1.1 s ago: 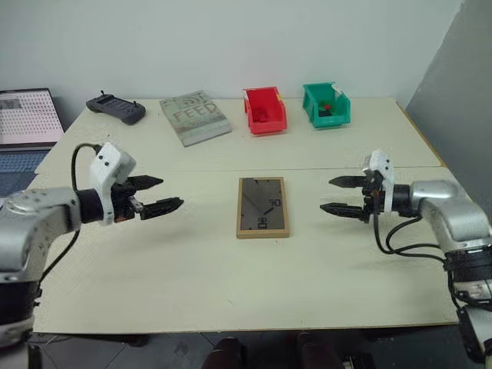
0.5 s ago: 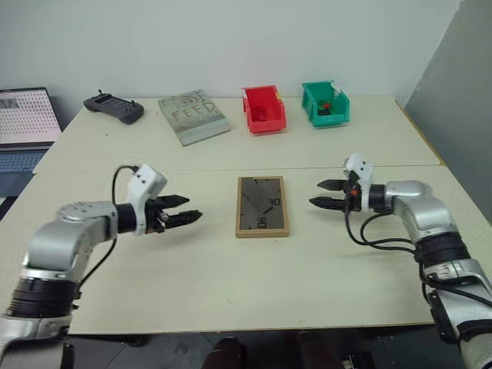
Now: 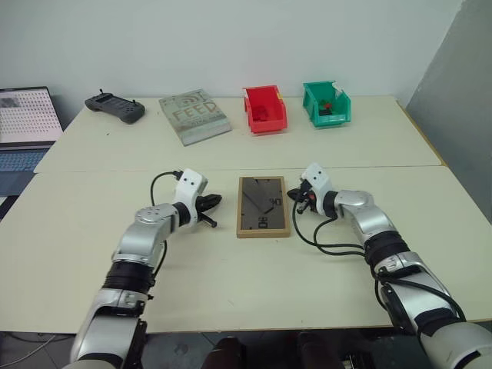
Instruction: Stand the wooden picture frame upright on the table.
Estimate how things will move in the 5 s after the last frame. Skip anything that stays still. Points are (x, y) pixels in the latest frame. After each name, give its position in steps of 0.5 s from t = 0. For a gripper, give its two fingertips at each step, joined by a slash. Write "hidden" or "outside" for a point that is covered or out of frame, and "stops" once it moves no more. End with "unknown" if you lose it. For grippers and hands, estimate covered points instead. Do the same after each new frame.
wooden picture frame: (262, 207) (255, 227) (249, 244) (249, 246) (246, 247) (232, 245) (221, 218) (226, 171) (230, 166) (229, 174) (234, 187)
left gripper: (221, 197)/(221, 199) (223, 219)/(223, 222) (211, 246)/(211, 247) (196, 267)/(198, 266) (221, 270)/(225, 268) (240, 269)/(245, 264) (230, 251)/(234, 245) (233, 210)/(237, 206) (236, 205)/(240, 200) (235, 211)/(239, 205) (239, 221)/(244, 214)
right gripper: (287, 192)/(288, 194) (278, 211)/(279, 213) (282, 225)/(282, 228) (294, 231)/(294, 233) (274, 237)/(274, 240) (267, 228)/(268, 230) (288, 203)/(288, 205) (253, 138)/(249, 153) (249, 133)/(242, 160) (276, 136)/(270, 169) (276, 140)/(271, 171)

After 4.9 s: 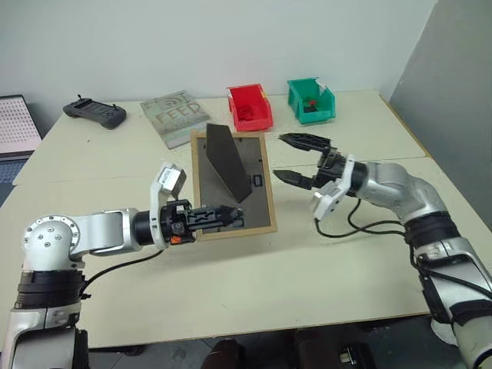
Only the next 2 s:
wooden picture frame: (233, 184) (239, 195) (243, 199) (241, 189) (239, 180)
left gripper: (238, 220)/(243, 213) (242, 226)/(247, 219) (239, 232)/(249, 220) (219, 221)/(239, 219) (199, 209)/(230, 218)
right gripper: (278, 137)/(273, 171) (267, 153)/(266, 170) (258, 165)/(259, 171) (254, 184)/(253, 190) (251, 204)/(247, 209)

